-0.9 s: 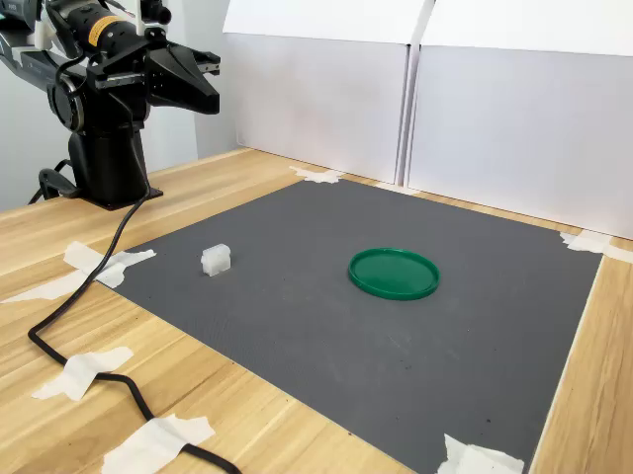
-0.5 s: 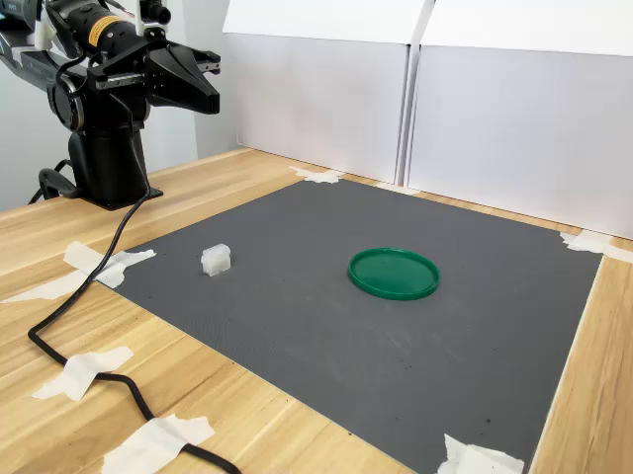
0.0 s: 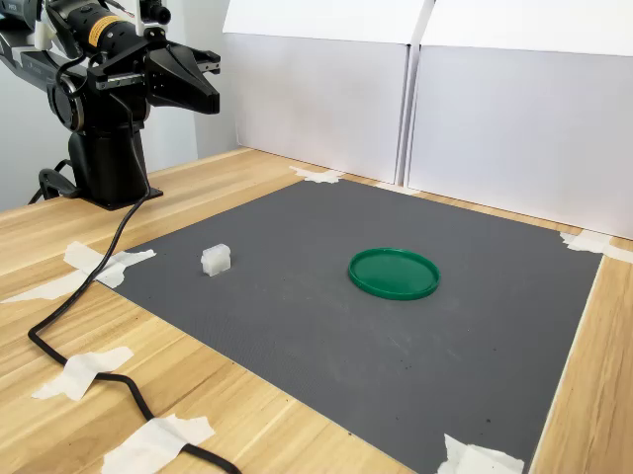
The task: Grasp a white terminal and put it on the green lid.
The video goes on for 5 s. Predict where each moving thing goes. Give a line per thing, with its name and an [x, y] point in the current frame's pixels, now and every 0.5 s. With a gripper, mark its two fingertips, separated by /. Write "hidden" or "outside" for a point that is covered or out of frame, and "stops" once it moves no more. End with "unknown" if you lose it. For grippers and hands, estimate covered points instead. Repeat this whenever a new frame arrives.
gripper: [216, 108]/[216, 108] [216, 108]/[216, 108] [222, 152]/[222, 152] [238, 93]/[238, 93] [210, 98]/[210, 98] [215, 133]/[197, 137] [218, 151]/[167, 163] [226, 193]/[179, 214] [231, 230]/[185, 256] [234, 242]/[189, 270] [225, 253]/[203, 268]

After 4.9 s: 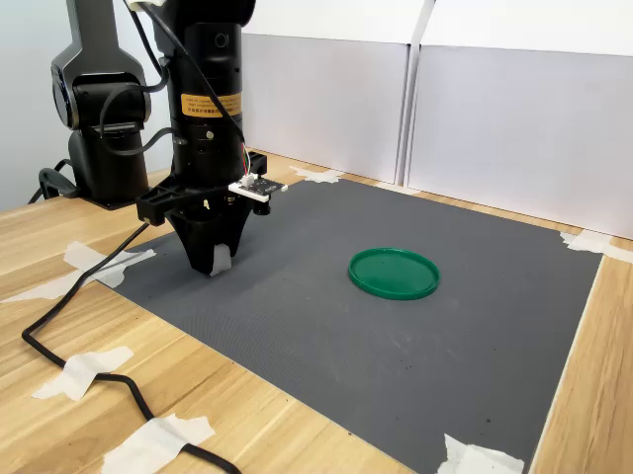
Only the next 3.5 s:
white terminal: [217, 260] [246, 237] [352, 241] [390, 255] hidden hidden hidden [397, 258]
gripper: [227, 252]/[201, 269] [255, 232]/[232, 246] [382, 209]/[378, 223] [385, 254]/[381, 272] [392, 248]/[389, 269] [415, 201]/[411, 233] [355, 94]/[353, 96] [245, 75]/[245, 75]

